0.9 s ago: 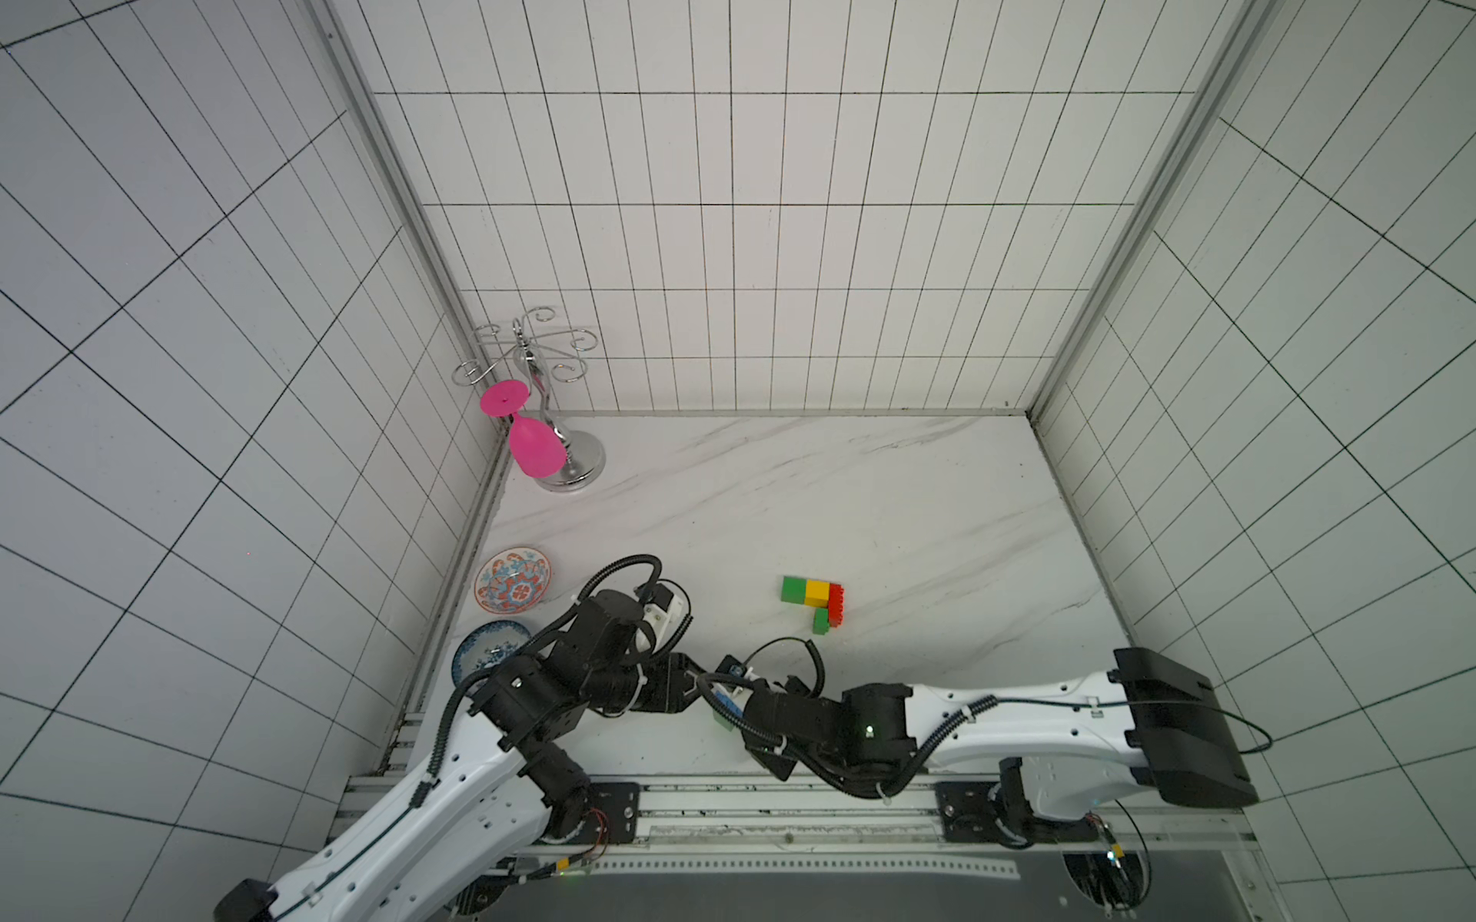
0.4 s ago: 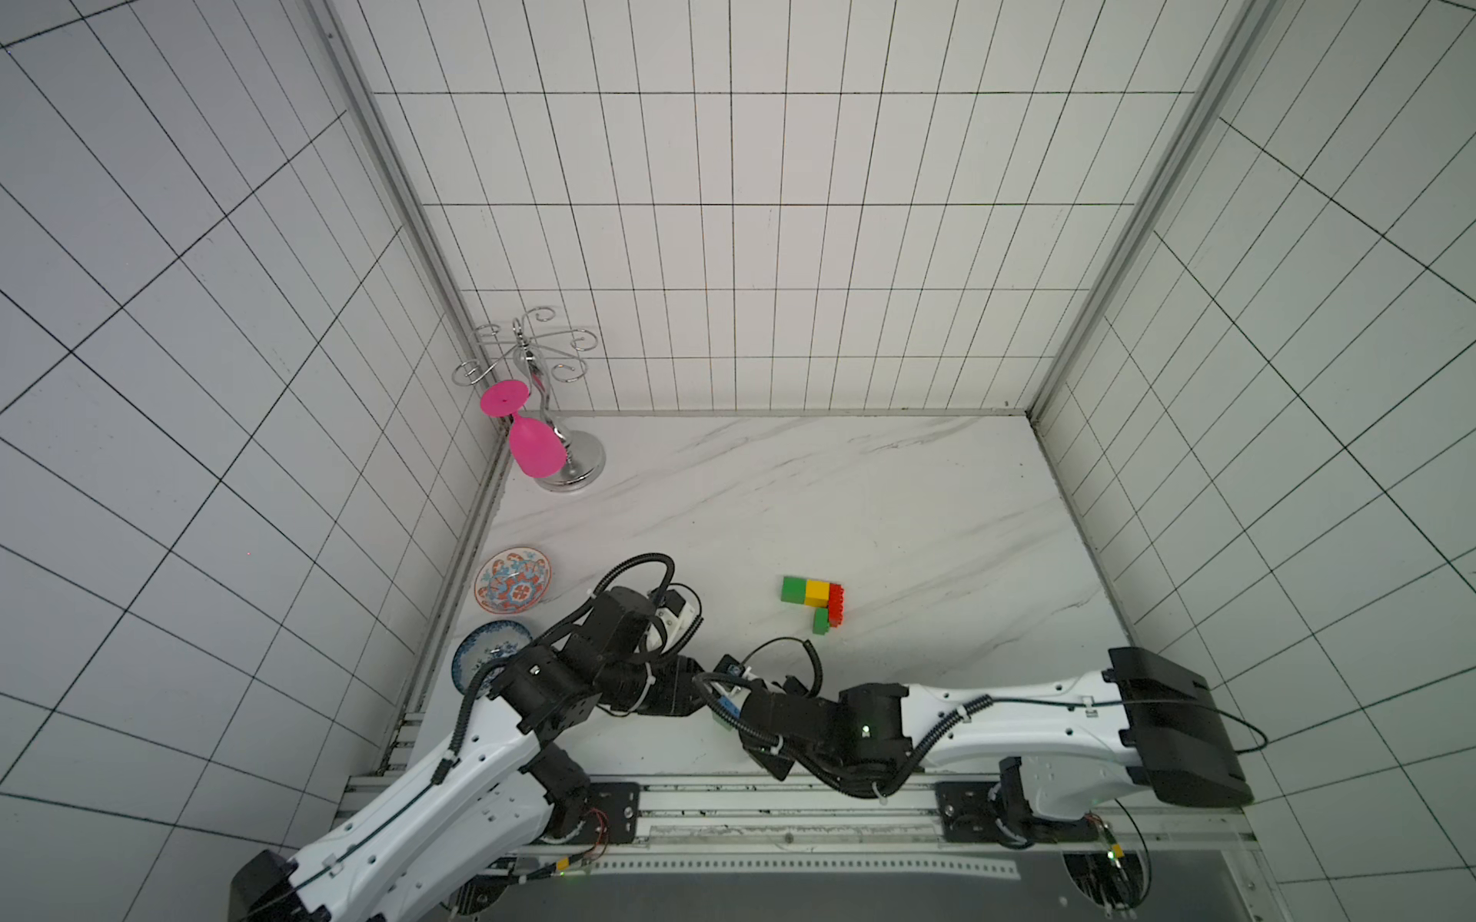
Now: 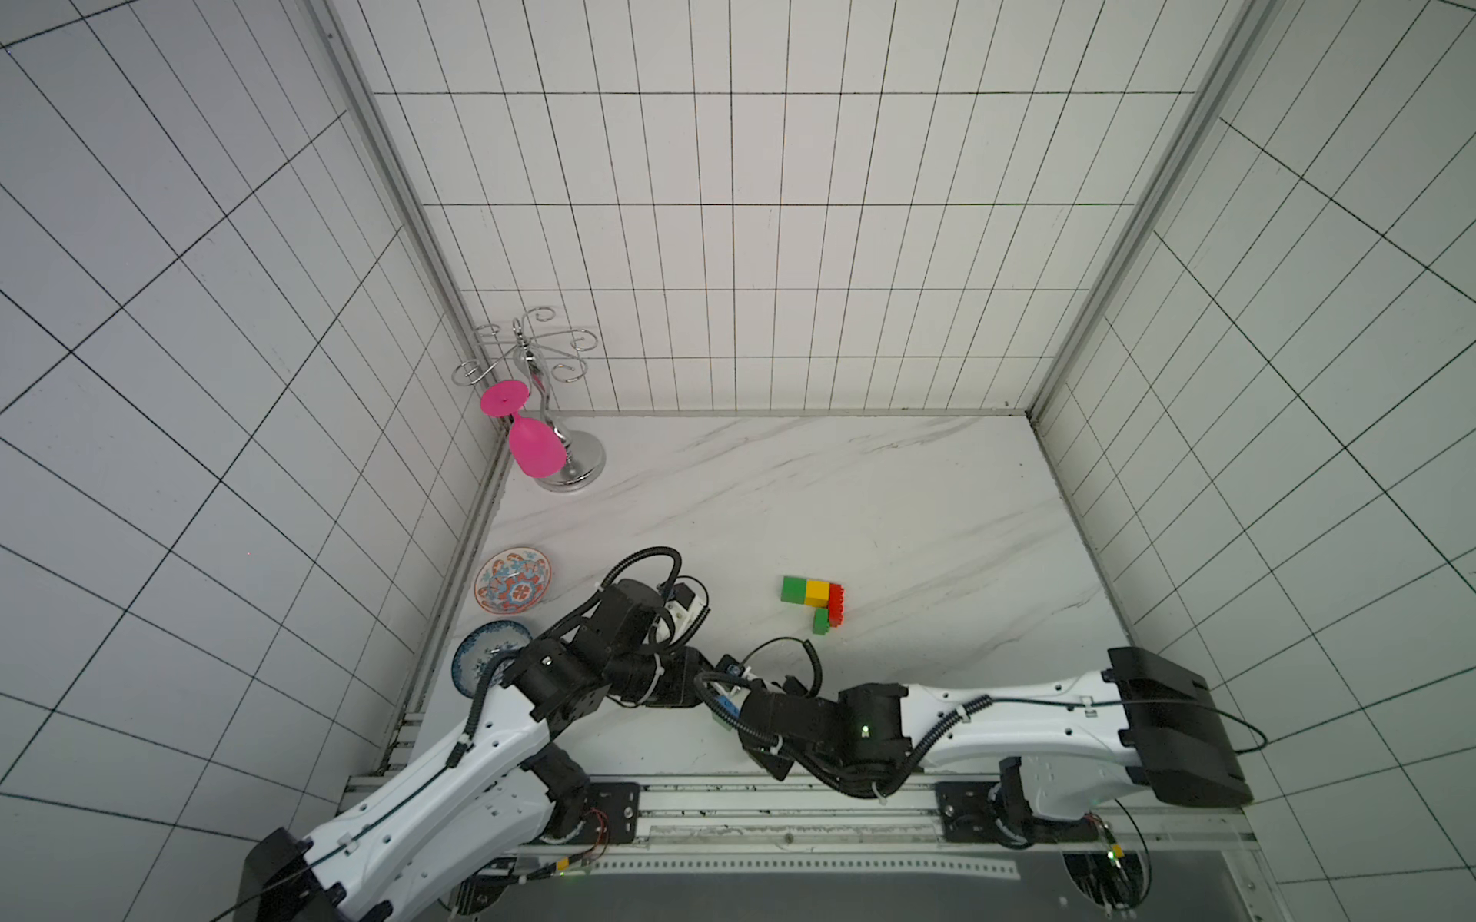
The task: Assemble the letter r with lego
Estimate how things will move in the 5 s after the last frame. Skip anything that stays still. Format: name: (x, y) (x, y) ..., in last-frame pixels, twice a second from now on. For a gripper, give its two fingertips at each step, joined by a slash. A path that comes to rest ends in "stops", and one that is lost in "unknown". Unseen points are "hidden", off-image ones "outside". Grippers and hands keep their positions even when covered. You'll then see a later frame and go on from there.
left gripper: (720, 694)/(722, 675) (724, 691)/(726, 668) (733, 689)/(733, 668) (738, 685)/(739, 658) (736, 662)/(738, 629) (691, 666)/(700, 629) (646, 671)/(662, 629) (653, 656)/(666, 610) (660, 641)/(671, 590) (613, 556)/(643, 530) (583, 549)/(611, 542)
right gripper: (717, 715)/(736, 689) (720, 710)/(738, 685) (724, 708)/(743, 682) (733, 708)/(748, 682) (740, 710)/(754, 682) (732, 709)/(747, 682) (724, 708)/(740, 682) (774, 678)/(778, 651) (823, 648)/(816, 620) (969, 583)/(975, 542) (943, 590)/(950, 560)

